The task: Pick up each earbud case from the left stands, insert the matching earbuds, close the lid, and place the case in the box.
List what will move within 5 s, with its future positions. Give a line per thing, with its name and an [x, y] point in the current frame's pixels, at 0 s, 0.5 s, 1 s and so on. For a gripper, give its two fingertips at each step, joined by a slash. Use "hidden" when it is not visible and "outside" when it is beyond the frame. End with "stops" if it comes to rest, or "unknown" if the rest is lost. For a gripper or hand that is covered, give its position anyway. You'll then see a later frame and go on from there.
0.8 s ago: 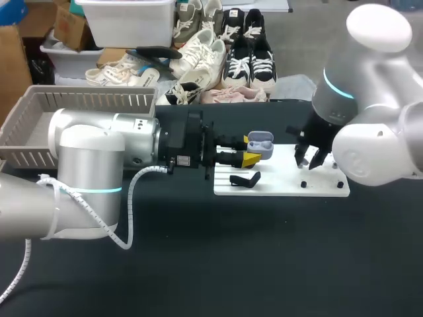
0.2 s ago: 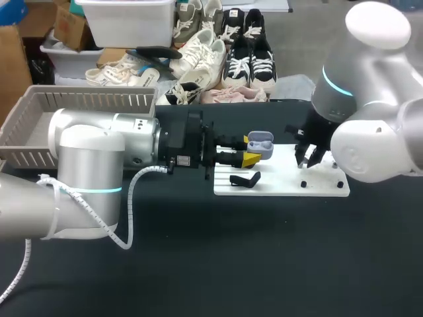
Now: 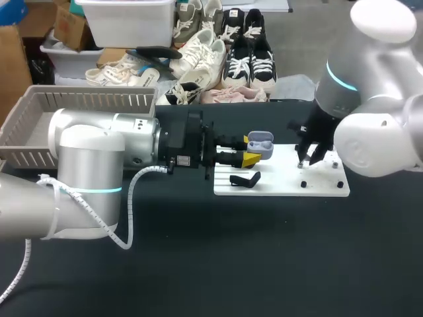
lavender earbud: [307, 158] [320, 143] [324, 132] [287, 128] [264, 125] [259, 125] [257, 129] [259, 136] [258, 137] [257, 138] [257, 141]
robot's right gripper: [304, 160]/[310, 162] [317, 146]/[323, 147] [320, 134]/[327, 134] [286, 126]/[294, 125] [258, 127]/[266, 126] [256, 127]/[264, 126] [251, 133]/[259, 131] [255, 138]/[263, 136] [255, 140]/[262, 138] stops

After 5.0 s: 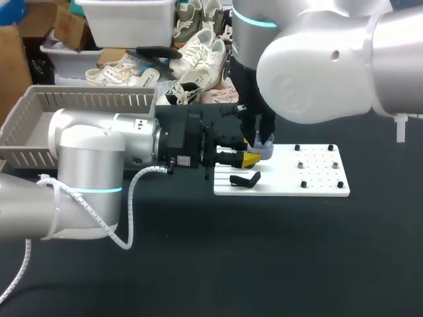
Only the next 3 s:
lavender earbud case: [260, 145] [261, 146] [261, 145] [261, 146] [261, 147] [260, 149] [225, 125]
robot's left gripper: [259, 147]/[259, 156] [259, 147]/[259, 156] [259, 147]/[259, 156] [259, 147]/[259, 156] [259, 147]/[259, 157] [259, 147]/[259, 156] [225, 123]/[227, 133]
robot's right gripper: [254, 143]/[261, 141] [250, 146]/[261, 143] [245, 138]/[280, 129] [265, 124]/[309, 122] [263, 134]/[307, 131] [269, 118]/[314, 117] [288, 117]/[332, 119]

